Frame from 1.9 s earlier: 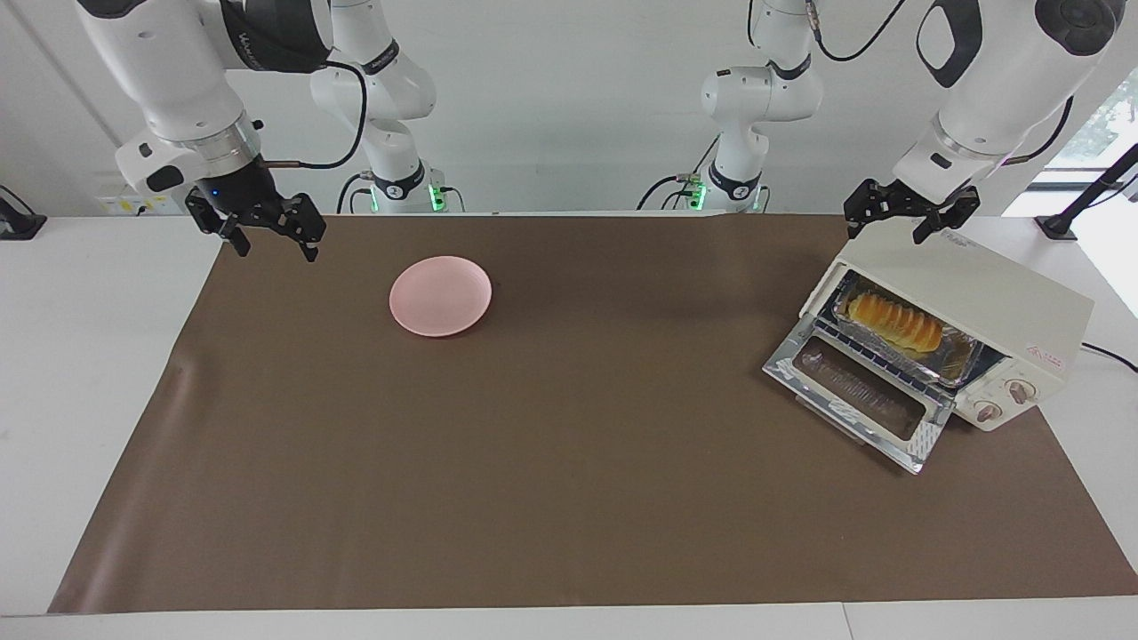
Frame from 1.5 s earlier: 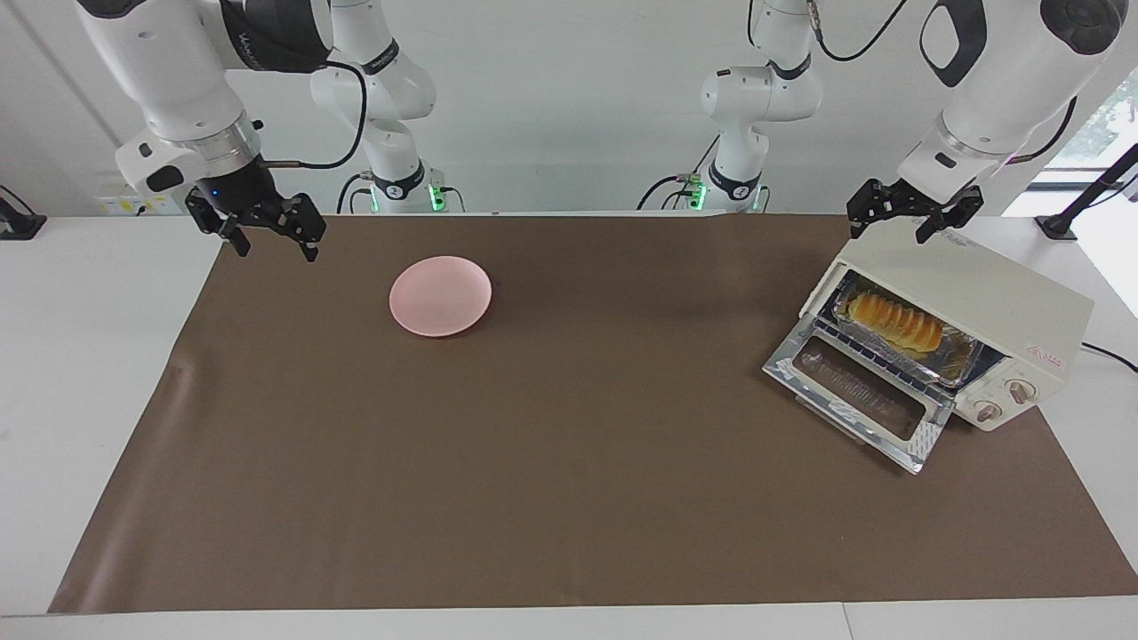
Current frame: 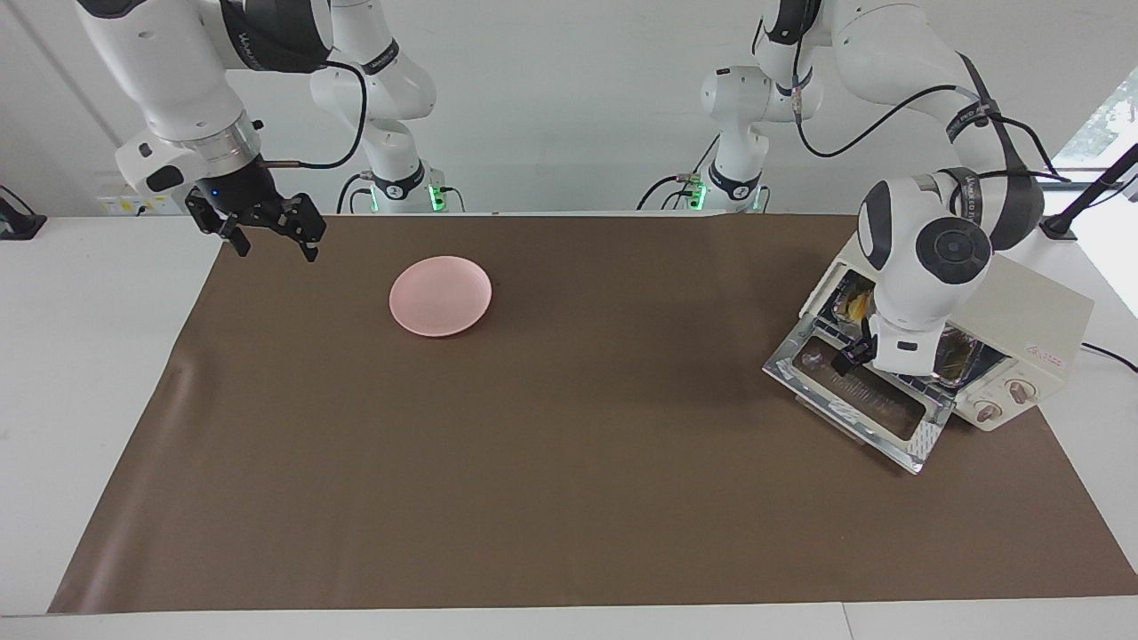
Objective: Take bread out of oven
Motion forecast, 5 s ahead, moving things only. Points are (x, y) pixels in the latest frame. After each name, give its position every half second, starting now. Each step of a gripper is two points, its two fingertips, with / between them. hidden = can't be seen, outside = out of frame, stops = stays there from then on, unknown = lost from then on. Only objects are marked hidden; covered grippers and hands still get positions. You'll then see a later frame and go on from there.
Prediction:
ridged golden bread loaf: (894, 322) (894, 322) (894, 322) (894, 322) (894, 322) (864, 356) (741, 356) (637, 336) (587, 345) (575, 347) (571, 347)
aluminium foil tray: (900, 331) (900, 331) (900, 331) (900, 331) (903, 331) (869, 357) (745, 357) (639, 334) (587, 348) (572, 349) (565, 347)
robot's left gripper: (849, 369)/(892, 340) (847, 363)/(886, 333) (847, 371)/(881, 343) (870, 361)/(878, 353) (880, 355)/(880, 355) (841, 373)/(842, 373) (696, 359)/(697, 359) (582, 329)/(583, 329) (542, 347)/(542, 347) (532, 342)/(532, 342) (513, 336)/(543, 337)

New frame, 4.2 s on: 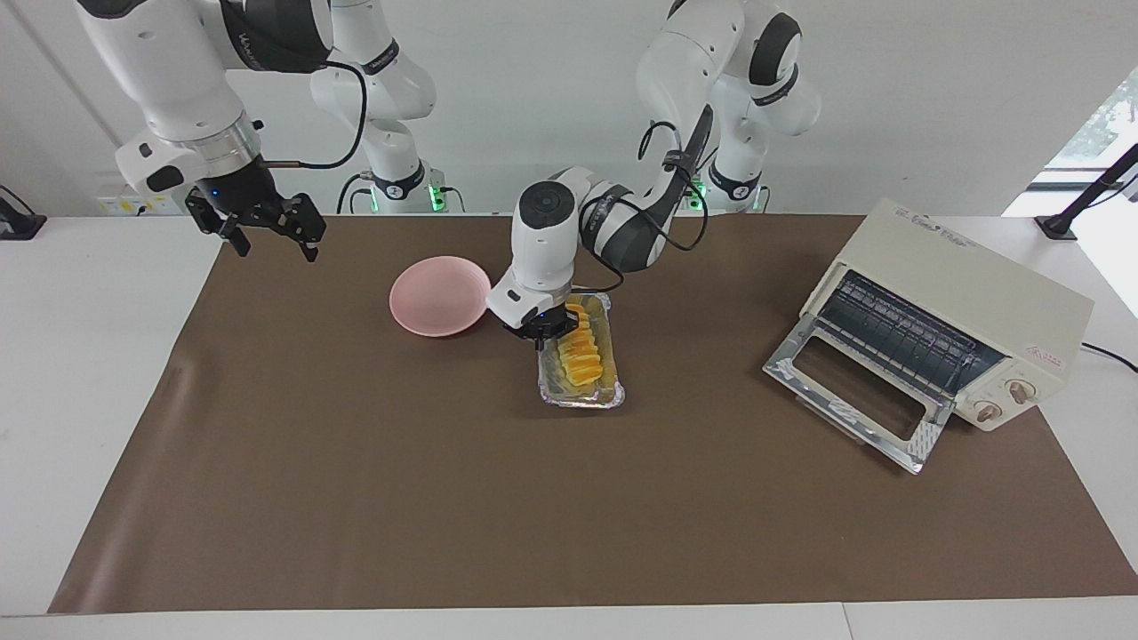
ridged golden bread loaf: (578, 347) (572, 347) (571, 347) (571, 347) (571, 347) (571, 347) (571, 347) (571, 347) (568, 348) (544, 364) (475, 389)
aluminium foil tray: (578, 350) (568, 347) (565, 347) (565, 347) (565, 347) (565, 347) (565, 347) (565, 347) (562, 347) (536, 364) (466, 388)
robot's left gripper: (537, 346)/(538, 346) (525, 340)/(535, 341) (510, 334)/(559, 334) (659, 333)/(711, 322) (827, 280)/(880, 273) (827, 234)/(881, 227) (831, 237)/(886, 231) (835, 239)/(891, 236) stops
robot's right gripper: (247, 250)/(310, 256) (247, 250)/(310, 256) (247, 250)/(310, 256) (261, 256)/(325, 259) (389, 300)/(448, 295) (462, 337)/(516, 331) (499, 350)/(548, 347) (504, 353)/(551, 352) (515, 351)/(534, 350) (521, 352)/(521, 352) (414, 389)/(415, 389)

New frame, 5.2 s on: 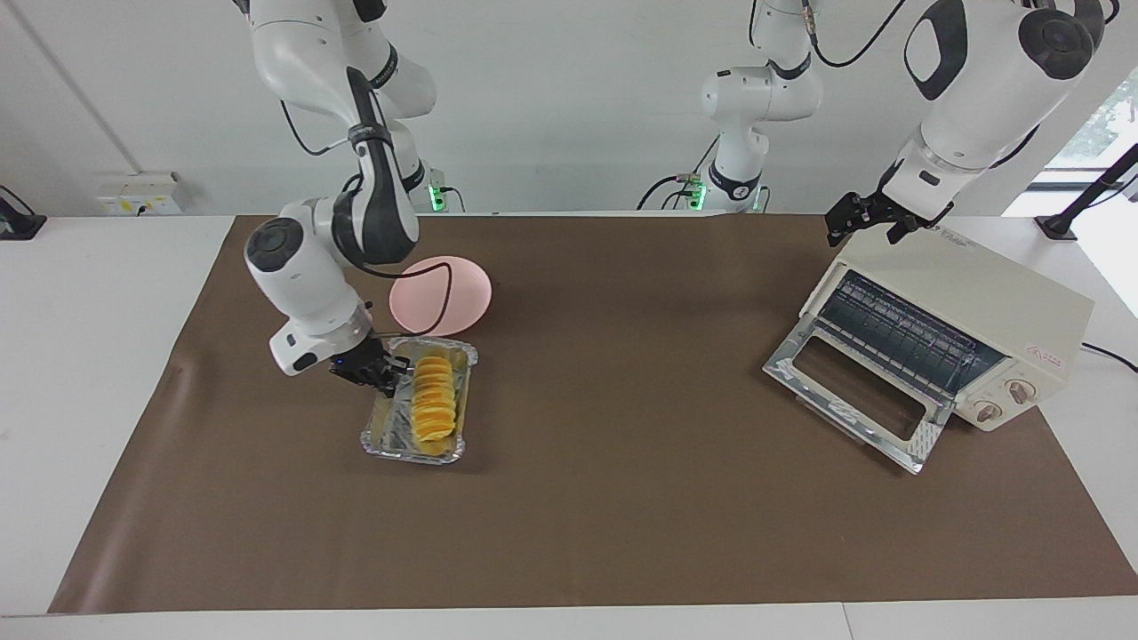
ridged golden bread loaf: (432, 402) (409, 407) (440, 403) (448, 402) (448, 402) (448, 402) (448, 402) (447, 395) (441, 334) (446, 292) (446, 295)
aluminium foil tray: (421, 400) (397, 405) (426, 403) stops
robot's right gripper: (368, 395)/(369, 395) (372, 396)/(373, 396) (398, 396)/(399, 396) (389, 391)/(411, 391) (389, 381)/(441, 374) (407, 395)/(456, 390) (426, 394)/(458, 391) (444, 391)/(451, 391) (435, 316)/(441, 316) (446, 276)/(451, 276) (445, 283)/(449, 283)

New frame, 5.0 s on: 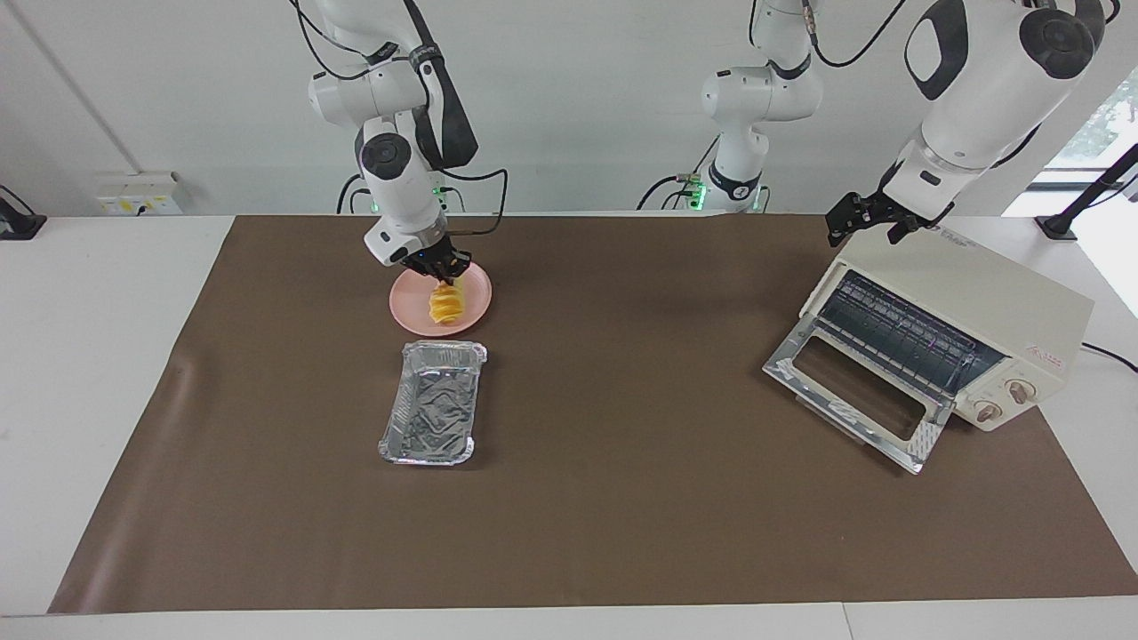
robot's right gripper: (445, 282)/(449, 283) (439, 287)/(444, 287) (430, 291)/(434, 291) (410, 279)/(443, 280) (322, 234)/(377, 233) (238, 210)/(302, 212) (230, 231)/(295, 234) stops

